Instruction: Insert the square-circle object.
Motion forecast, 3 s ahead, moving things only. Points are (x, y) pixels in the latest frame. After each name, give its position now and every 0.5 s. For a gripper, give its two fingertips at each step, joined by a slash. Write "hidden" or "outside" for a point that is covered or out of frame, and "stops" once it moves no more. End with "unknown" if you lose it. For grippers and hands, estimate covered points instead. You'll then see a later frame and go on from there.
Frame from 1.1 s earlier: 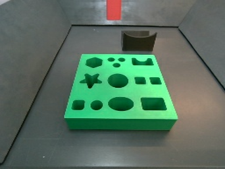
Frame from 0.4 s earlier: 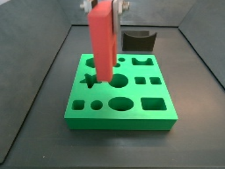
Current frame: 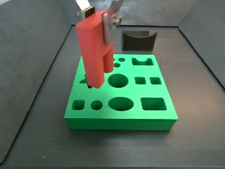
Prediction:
red square-circle peg: (96, 48) (91, 64) (88, 71) (90, 72) (84, 78) (82, 87) (80, 96)
gripper: (111, 40)/(90, 35) (103, 61)/(89, 51) (97, 73)/(90, 60) (93, 76)/(93, 62) (86, 83)/(89, 69) (82, 91)/(86, 77) (81, 100)/(85, 86)

